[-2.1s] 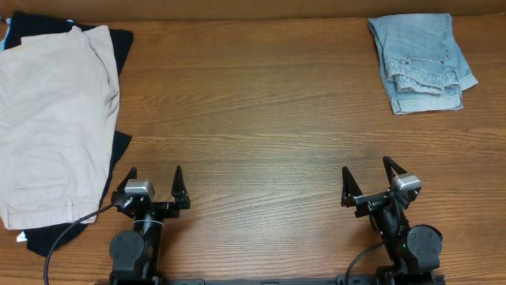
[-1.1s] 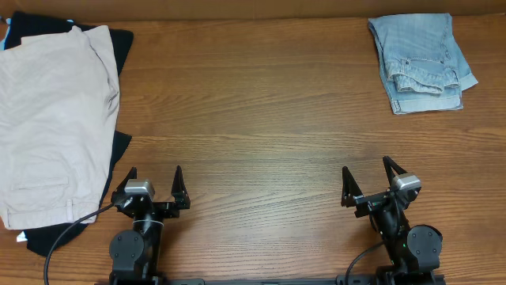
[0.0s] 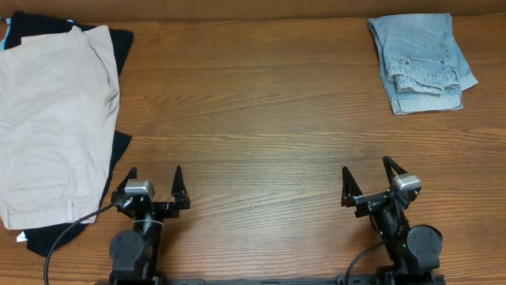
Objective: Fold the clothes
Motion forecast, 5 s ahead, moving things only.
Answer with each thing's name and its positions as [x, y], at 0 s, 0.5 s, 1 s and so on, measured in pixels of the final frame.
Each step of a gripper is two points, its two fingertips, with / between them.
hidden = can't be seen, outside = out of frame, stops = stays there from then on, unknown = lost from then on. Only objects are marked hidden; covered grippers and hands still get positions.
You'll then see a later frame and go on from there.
robot's left gripper: [137, 169]/[178, 167] [138, 168]/[179, 167] [123, 159]/[170, 159] [122, 114]/[172, 114] [142, 102]/[183, 104] outside/[37, 100] outside/[13, 125] outside/[18, 148] [0, 159]/[14, 145] outside/[2, 126] outside
robot's right gripper: [341, 170]/[381, 159] [341, 169]/[382, 158] [342, 174]/[384, 156] [349, 140]/[393, 129] [326, 113]/[363, 113] [323, 114]/[358, 115] [324, 120]/[359, 121] [324, 124]/[360, 126] [324, 118]/[360, 119] stops

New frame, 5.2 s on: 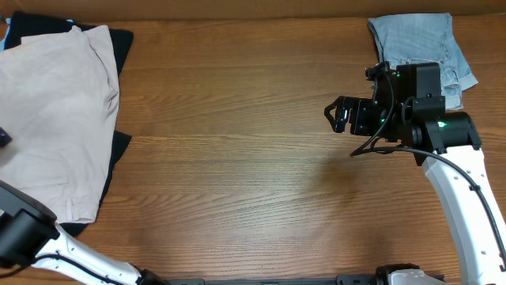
beige shorts: [54, 127] [56, 124] [58, 120] [90, 115] [165, 109] [210, 105] stops
robot's left gripper: outside/[3, 136] [1, 154]/[1, 153] [17, 137]/[17, 137] [120, 69]/[120, 69] [291, 89]/[291, 89] [301, 87]/[332, 99] [187, 16]/[224, 13] [157, 32]/[196, 30] [153, 32]/[193, 31] stops
robot's right gripper: [324, 115]/[360, 116] [324, 115]/[360, 115] [324, 108]/[360, 109] [331, 112]/[368, 114] [384, 109]/[425, 121] [397, 106]/[438, 120] [318, 70]/[353, 66] [255, 97]/[283, 87] [262, 118]/[262, 118] [263, 106]/[287, 97] [257, 106]/[273, 99]

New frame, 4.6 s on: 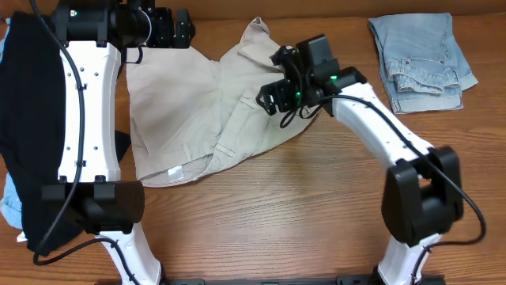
beige shorts: [210, 105] [211, 109] [216, 117] [221, 135] [224, 145] [230, 148] [231, 148] [235, 147] [238, 146] stops
robot's left gripper: [153, 32]/[193, 31] [153, 32]/[193, 31] [153, 32]/[193, 31] [153, 32]/[193, 31] [153, 31]/[193, 31] [152, 28]/[193, 29] [152, 28]/[193, 29] [152, 29]/[193, 30] [152, 30]/[193, 30] [153, 32]/[193, 32] [175, 49]/[213, 51]
robot's right gripper: [258, 101]/[285, 90] [264, 109]/[267, 107] [285, 146]/[285, 146] [259, 197]/[261, 197] [251, 198]/[272, 193] [272, 98]/[294, 98] [309, 108]/[333, 108] [308, 117]/[314, 117] [352, 105]/[352, 105] [385, 141]/[385, 141] [375, 96]/[398, 105]

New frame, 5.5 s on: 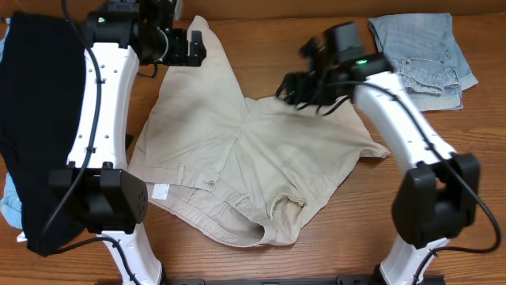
beige shorts: [241, 145] [240, 146] [241, 140] [252, 132] [263, 124] [280, 133] [305, 142] [316, 144] stops
robot's left gripper: [166, 54]/[204, 53] [159, 53]/[197, 54] [164, 53]/[201, 57] [177, 63]/[212, 68] [184, 55]/[219, 64] [184, 54]/[219, 63] [184, 52]/[218, 63] [192, 75]/[222, 85] [185, 94]/[214, 101] [188, 94]/[202, 95] [188, 93]/[203, 94]
robot's right gripper: [274, 101]/[297, 101] [272, 175]/[299, 176] [294, 154]/[320, 162] [310, 107]/[336, 110] [287, 130]/[319, 135] [295, 175]/[328, 186] [361, 161]/[390, 185] [343, 107]/[376, 118] [332, 106]/[365, 115] stops

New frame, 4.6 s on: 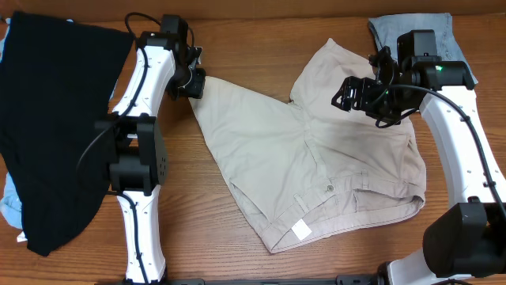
beige shorts: [316, 144] [316, 144] [316, 144] [308, 142] [251, 123] [254, 123] [272, 126] [303, 130] stops
robot's left gripper: [189, 94]/[202, 95] [189, 93]/[203, 94] [196, 96]/[196, 96] [174, 71]/[174, 71] [136, 46]/[136, 46] [133, 58]/[133, 58] [158, 70]/[159, 70] [202, 102]/[202, 102] [198, 93]/[198, 93] [195, 92]/[195, 92] [186, 88]/[186, 88]
robot's right gripper: [332, 105]/[365, 113] [332, 105]/[365, 113] [325, 110]/[359, 118] [304, 126]/[338, 131] [258, 166]/[292, 166] [282, 197]/[316, 203] [343, 161]/[367, 183] [378, 137]/[406, 159] [293, 181]/[327, 188] [275, 234]/[307, 238] [284, 232]/[292, 233]

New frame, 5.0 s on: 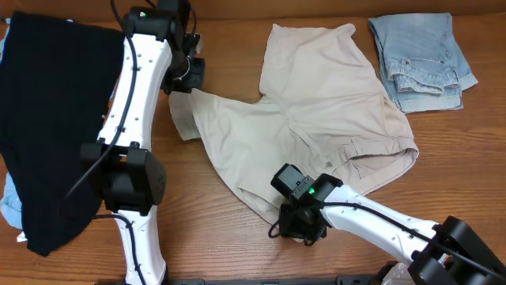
beige shorts: [303, 130] [286, 107] [313, 119] [370, 156] [367, 153] [365, 152] [365, 152] [364, 148] [334, 102] [278, 89] [222, 132]
robot's left gripper: [188, 89]/[188, 89] [143, 60]/[143, 60] [62, 24]/[62, 24] [3, 57]/[8, 56] [157, 60]/[188, 69] [252, 118]/[273, 137] [285, 146]/[301, 168] [306, 164]/[306, 164] [241, 84]/[241, 84] [108, 20]/[109, 20] [59, 47]/[59, 47]
robot's right gripper: [284, 234]/[295, 235] [317, 180]/[317, 180] [412, 102]/[412, 102] [413, 112]/[413, 112] [408, 107]/[408, 107] [401, 102]/[401, 102] [402, 102]/[402, 102] [402, 102]/[403, 102] [405, 77]/[405, 77] [400, 72]/[400, 72] [380, 86]/[380, 86]

